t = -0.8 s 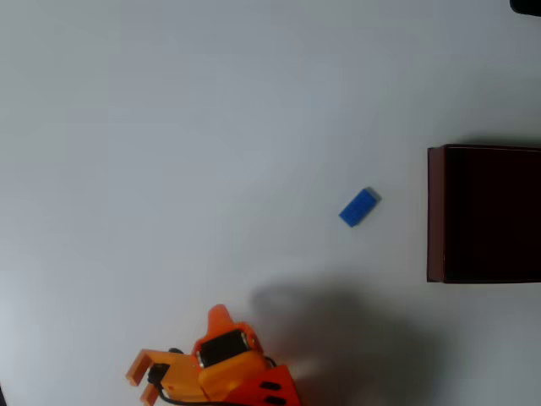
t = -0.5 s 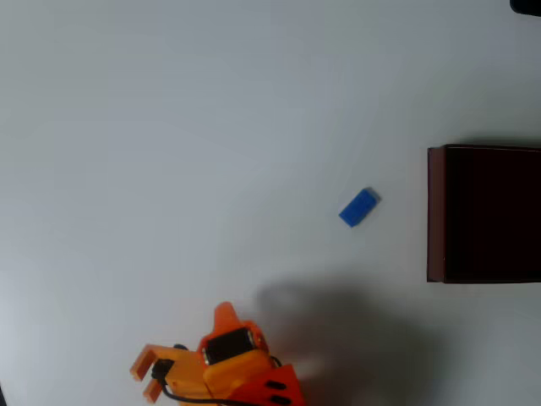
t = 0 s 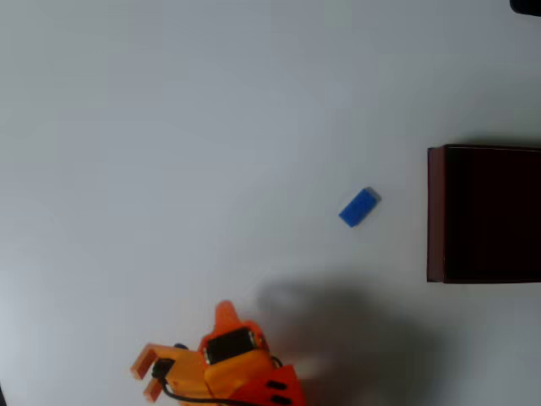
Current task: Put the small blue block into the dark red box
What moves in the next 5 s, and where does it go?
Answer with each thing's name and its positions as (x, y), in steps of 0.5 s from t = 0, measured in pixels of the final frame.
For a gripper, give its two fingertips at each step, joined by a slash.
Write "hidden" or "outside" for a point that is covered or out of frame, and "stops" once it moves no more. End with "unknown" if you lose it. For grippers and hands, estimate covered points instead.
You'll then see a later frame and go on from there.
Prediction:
gripper: (231, 314)/(230, 312) (230, 302)/(220, 277) (273, 265)/(256, 232) (333, 247)/(323, 219) (350, 232)/(329, 195) (359, 237)/(334, 197) (362, 236)/(337, 198) (364, 237)/(340, 198) (367, 227)/(356, 209) (371, 218)/(368, 209) (460, 231)/(462, 221)

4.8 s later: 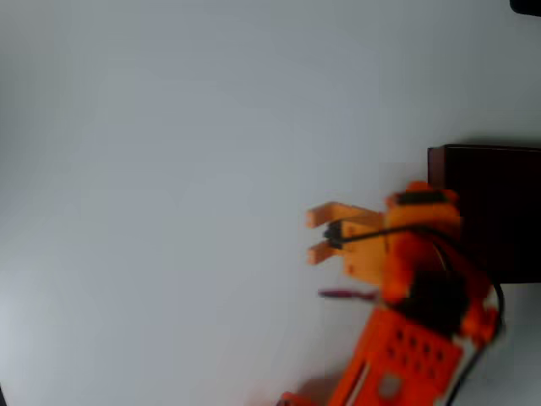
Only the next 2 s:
gripper: (420, 215)/(419, 204) (487, 234)/(492, 225) (492, 238)/(507, 217) (370, 241)/(376, 219) (235, 303)/(232, 297)

